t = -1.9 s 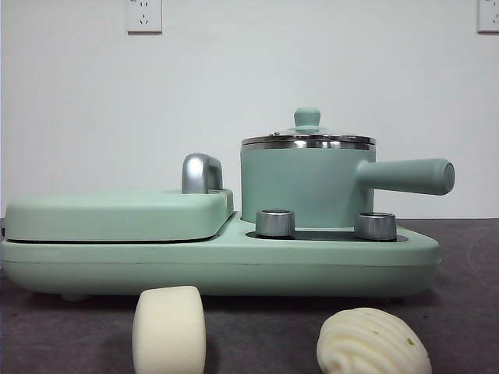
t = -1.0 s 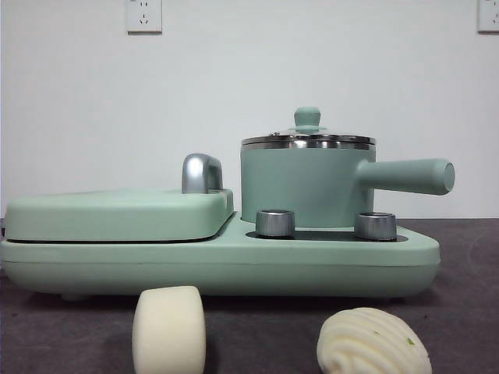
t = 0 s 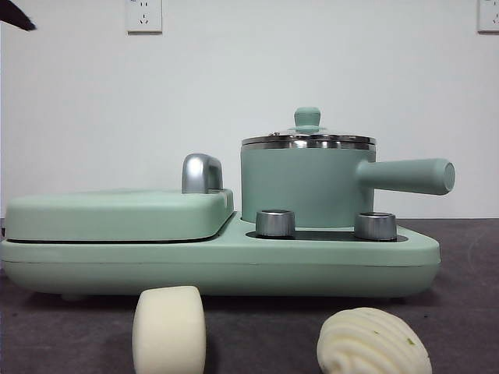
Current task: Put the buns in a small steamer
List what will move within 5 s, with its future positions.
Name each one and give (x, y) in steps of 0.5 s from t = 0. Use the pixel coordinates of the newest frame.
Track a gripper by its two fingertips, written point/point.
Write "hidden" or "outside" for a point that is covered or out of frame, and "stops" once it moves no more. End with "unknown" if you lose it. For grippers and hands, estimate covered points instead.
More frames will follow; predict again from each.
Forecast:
glass lid with green knob: (308, 131) (308, 131) (308, 131) (308, 131) (308, 131) (308, 131) (307, 129) (280, 103) (171, 82) (128, 79) (126, 79)
smooth white bun: (168, 335) (168, 335) (168, 335) (168, 335) (168, 335) (168, 335) (168, 335) (168, 335) (168, 335) (172, 309) (189, 166)
left gripper: (36, 29)/(72, 0) (117, 40)/(158, 0) (191, 64)/(236, 18) (255, 89)/(303, 52) (281, 120)/(322, 101) (294, 126)/(320, 121) (294, 125)/(317, 122) (268, 89)/(290, 87) (162, 69)/(181, 68) (120, 68)/(140, 67) (118, 68)/(137, 67)
right gripper: outside outside outside outside outside outside outside outside (227, 43)/(316, 110) (104, 240)/(219, 256) (155, 142)/(217, 145)

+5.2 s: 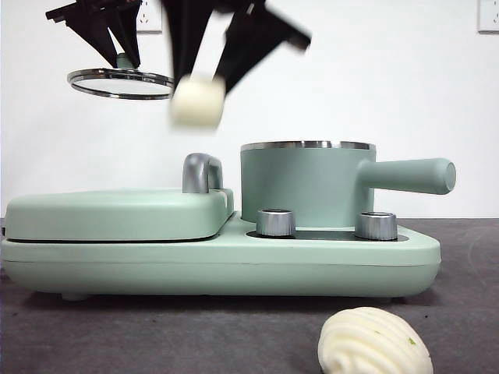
smooth white bun: (197, 102) (283, 118) hidden hidden hidden hidden hidden hidden hidden hidden hidden
swirled bun with green flecks: (373, 348) (373, 348) (373, 348) (373, 348) (373, 348) (373, 348) (372, 345) (356, 279) (326, 97) hidden hidden
right gripper: (178, 97)/(216, 95) (271, 115)/(298, 112) (274, 164)/(301, 163) (253, 94)/(302, 107) outside (316, 295)/(411, 284) (329, 335)/(411, 321) (328, 273)/(381, 260) (309, 107)/(343, 103) (310, 159)/(345, 159) (316, 104)/(358, 107)

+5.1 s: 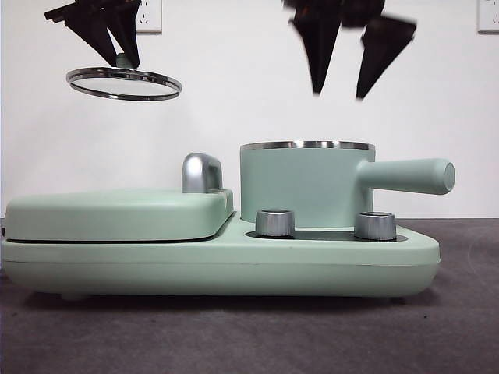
glass lid with green knob: (124, 80) (150, 78) (231, 72) (291, 78) (301, 102) (307, 123) (310, 128) stops
left gripper: (116, 68)/(136, 67) (140, 63)/(162, 63) (217, 53)/(243, 53) (274, 59)/(302, 58) (285, 88)/(312, 86) (293, 114)/(317, 110) (296, 122)/(319, 119) (295, 126)/(317, 123) outside outside outside
right gripper: (317, 95)/(359, 99) (421, 0)/(460, 14) outside outside outside outside outside outside outside outside outside

